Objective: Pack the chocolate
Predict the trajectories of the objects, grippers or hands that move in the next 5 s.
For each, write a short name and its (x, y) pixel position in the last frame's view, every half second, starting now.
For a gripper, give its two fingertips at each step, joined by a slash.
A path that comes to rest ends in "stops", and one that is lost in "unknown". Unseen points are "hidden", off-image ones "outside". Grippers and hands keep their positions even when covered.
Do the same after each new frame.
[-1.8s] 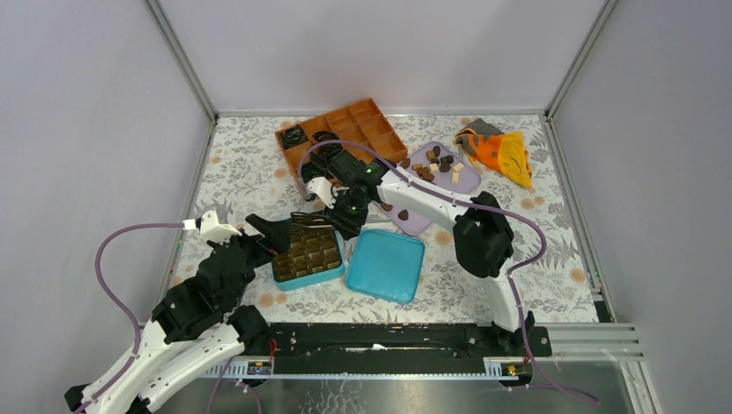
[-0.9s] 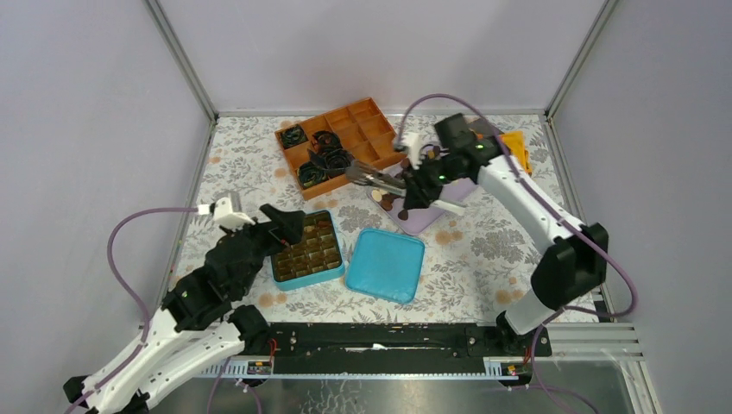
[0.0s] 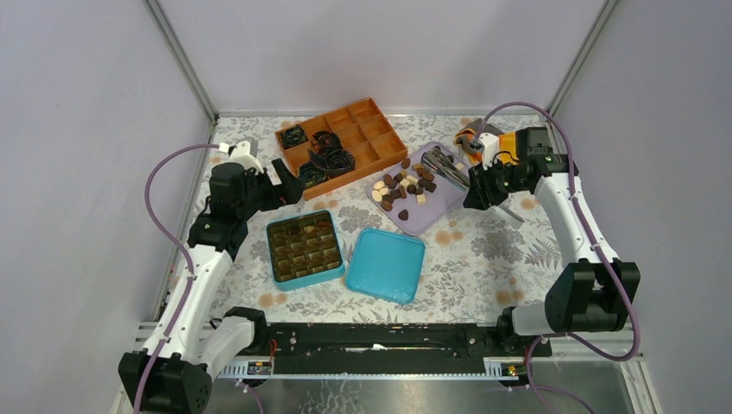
dark chocolate piece: hidden hidden (444, 167) (444, 167) (444, 167) (444, 167) (443, 166) (441, 164) (441, 164) (437, 160) (430, 155)
robot's left gripper: (276, 188)/(303, 182) (276, 201)/(304, 199) (278, 196)/(307, 199) (280, 198)/(309, 200) (285, 199)/(313, 203) stops
robot's right gripper: (464, 205)/(472, 199) (470, 202)/(479, 196) (474, 200)/(482, 195) (476, 196)/(486, 191) (471, 198)/(480, 193) (472, 198)/(478, 194) (470, 199)/(476, 194) stops

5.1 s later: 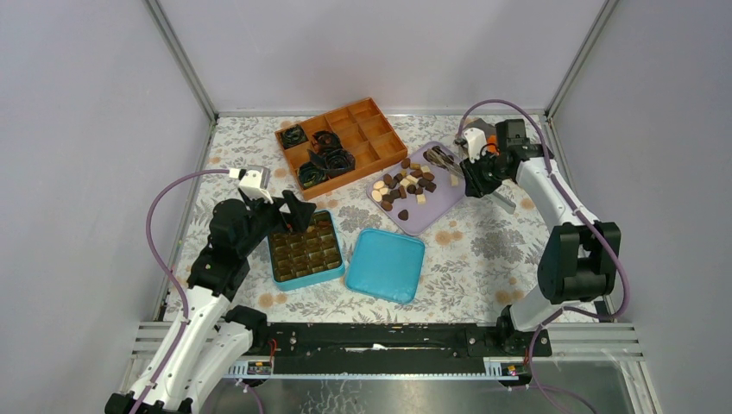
metal tongs: (468, 178) (457, 177) (404, 178) (351, 194) (331, 214) (325, 220) (334, 215) (386, 189) (455, 190) (472, 196) (470, 198)
dark chocolate piece: (429, 154) (415, 152) (353, 161) (299, 187) (284, 215) (279, 226) stops
robot's left gripper: (287, 200)/(316, 204) (287, 199)/(315, 203) (276, 196)/(306, 198) (253, 193)/(285, 191) (246, 194)/(278, 190) (246, 194)/(278, 190) (246, 194)/(279, 190) (249, 194)/(282, 191) (268, 194)/(298, 196) (287, 198)/(314, 201) (299, 184)/(326, 189)
robot's right gripper: (467, 194)/(472, 189) (455, 193)/(459, 189) (408, 192)/(411, 186) (353, 212)/(355, 206) (332, 234)/(333, 227) (333, 237)/(334, 230) (331, 237)/(333, 228) (379, 212)/(381, 203) (450, 208)/(455, 201) (467, 211)/(473, 205) (465, 214)/(471, 208)

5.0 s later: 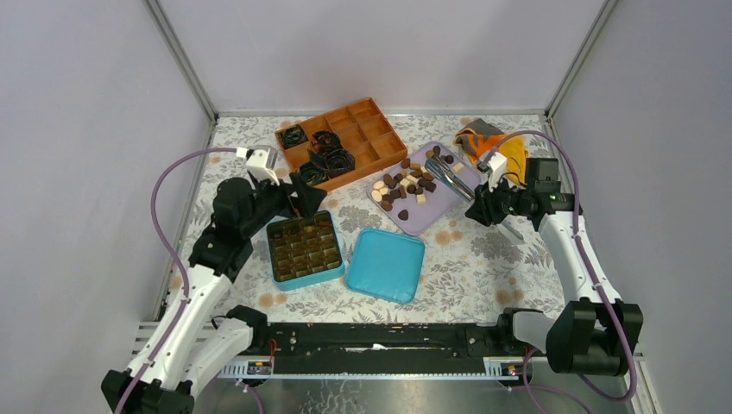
metal tongs: (471, 198) (455, 205) (453, 191) (455, 197) (459, 197) (472, 200) (471, 200) (470, 200) (471, 199) (470, 196) (414, 212)
brown chocolate piece: (430, 186) hidden (430, 186) hidden (430, 186) (430, 186) (431, 185) (432, 183) (433, 179) (431, 171) (360, 200)
robot's left gripper: (298, 186)/(325, 190) (308, 175)/(336, 181) (303, 173)/(332, 181) (300, 172)/(327, 178) (300, 172)/(327, 178) (300, 172)/(327, 178) (301, 171)/(328, 178) (301, 171)/(328, 178) (302, 172)/(328, 179) (301, 171)/(328, 179) (294, 171)/(322, 176)
robot's right gripper: (466, 213)/(471, 208) (452, 222)/(457, 215) (448, 204)/(454, 197) (451, 214)/(457, 208) (458, 213)/(464, 206) (469, 218)/(476, 212) (467, 217)/(476, 211) (465, 218)/(473, 212) (466, 218)/(472, 213) (465, 211)/(472, 206) (416, 226)/(418, 217)

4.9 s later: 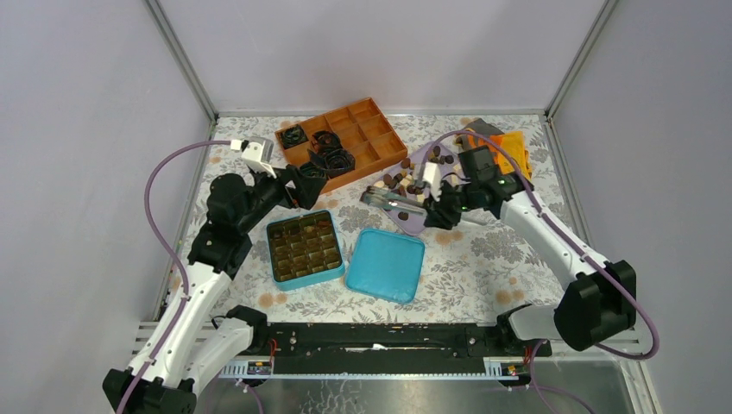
metal tongs: (421, 209) (371, 227) (364, 226) (365, 226) (380, 221) (448, 194) (459, 191) (460, 192) (464, 196) (469, 197) (470, 197)
brown chocolate piece: (367, 196) (319, 230) (310, 229) stops
robot's right gripper: (425, 224)/(427, 214) (381, 238)/(381, 229) (380, 236)/(380, 227) (380, 238)/(380, 225) (385, 233)/(385, 221) (446, 212)/(452, 203) (456, 207)/(464, 199) (457, 210)/(464, 202) (459, 213)/(466, 205) (464, 217)/(472, 210) (467, 212)/(476, 206)

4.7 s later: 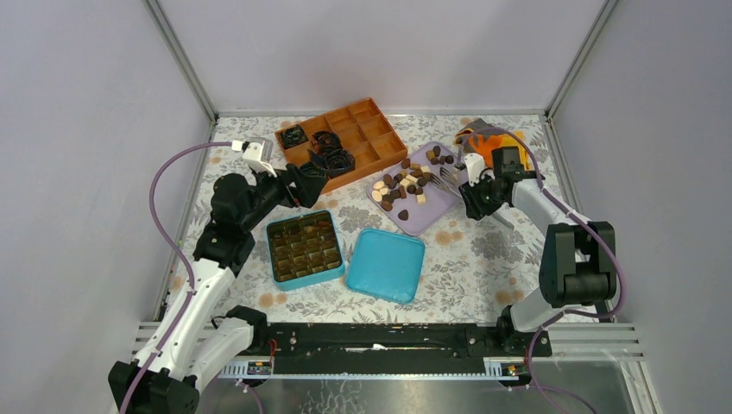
metal tongs: (471, 198) (469, 197) (467, 196) (462, 192) (461, 192) (453, 194) (409, 208) (404, 216) (409, 212) stops
milk chocolate piece: (427, 175) (427, 175) (427, 175) (426, 174) (424, 171) (411, 171) (357, 194) (352, 205) (358, 198) stops
robot's left gripper: (300, 172)/(326, 177) (300, 172)/(326, 177) (300, 173)/(326, 177) (300, 173)/(326, 177) (300, 173)/(326, 177) (300, 173)/(326, 177) (295, 170)/(322, 174) (285, 188)/(303, 190) (259, 219)/(282, 214) (266, 235)/(275, 233) (275, 234)/(275, 234)
robot's right gripper: (468, 215)/(477, 209) (466, 212)/(475, 206) (460, 211)/(468, 205) (456, 208)/(463, 202) (459, 207)/(465, 202) (453, 203)/(459, 197) (405, 227)/(406, 219) (408, 229)/(410, 220) (411, 226)/(413, 217) stops

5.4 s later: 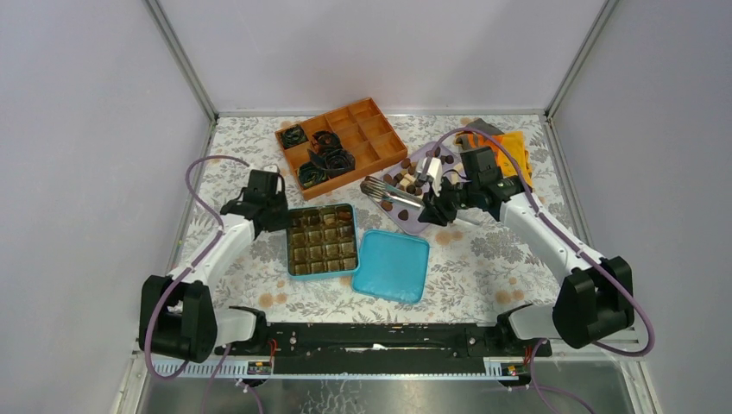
metal tongs: (417, 205) (426, 198) (413, 209) (398, 220) (390, 226) (381, 232) (400, 217) (430, 194) (451, 198) (461, 207) (463, 213)
blue chocolate box with compartments: (323, 241) (323, 226) (323, 232) (323, 239) stops
dark chocolate piece: (296, 216) (295, 200) (296, 207) (297, 214) (298, 217) stops
brown chocolate piece: (329, 220) (332, 205) (331, 211) (331, 219) stops
milk chocolate piece: (367, 186) (377, 176) (361, 193) (345, 211) (338, 220) (331, 229) stops
robot's left gripper: (288, 222)/(288, 222) (287, 201)/(287, 201) (281, 206)/(281, 206) (290, 220)/(290, 220) (282, 219)/(295, 216) (265, 199)/(295, 197) (268, 200)/(298, 199) (292, 178)/(318, 180) (301, 148)/(329, 153) (295, 151)/(324, 156) (295, 152)/(324, 157)
robot's right gripper: (419, 219)/(421, 211) (426, 212)/(429, 204) (425, 211)/(428, 203) (401, 235)/(402, 226) (389, 243)/(390, 234) (386, 244)/(386, 235) (385, 245)/(386, 234) (413, 212)/(417, 202) (449, 213)/(455, 205) (460, 225)/(468, 217) (460, 229)/(468, 219)

